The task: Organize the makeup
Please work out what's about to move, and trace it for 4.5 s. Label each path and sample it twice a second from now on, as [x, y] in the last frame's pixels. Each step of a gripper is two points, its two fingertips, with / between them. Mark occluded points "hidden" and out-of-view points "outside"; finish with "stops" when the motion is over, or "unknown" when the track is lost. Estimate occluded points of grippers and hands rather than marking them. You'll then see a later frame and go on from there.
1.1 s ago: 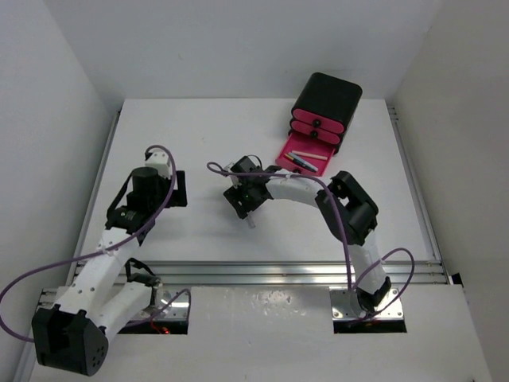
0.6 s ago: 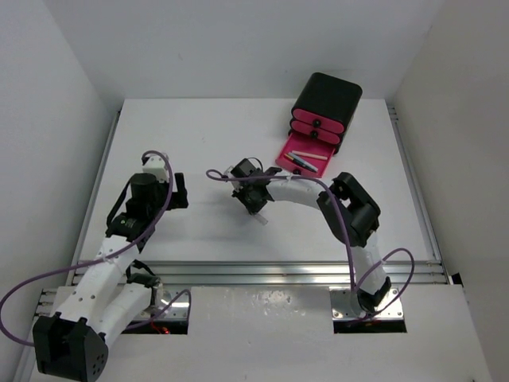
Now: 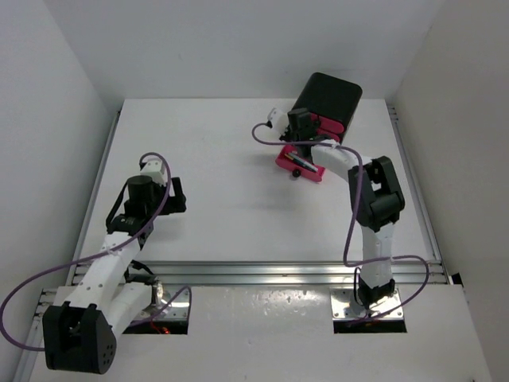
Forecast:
pink drawer with black knob: [304, 159] [304, 159] [304, 159] [307, 154] [308, 150] [311, 144] [314, 139] stops
robot's right gripper: [302, 135]/[303, 134] [302, 152]/[310, 140] [302, 143]/[316, 139] [291, 176]/[304, 180] [298, 175]/[305, 178] [300, 166]/[307, 168] [307, 152]/[313, 153] [309, 148]/[315, 148] [302, 154]/[317, 154] [318, 167]/[345, 169]

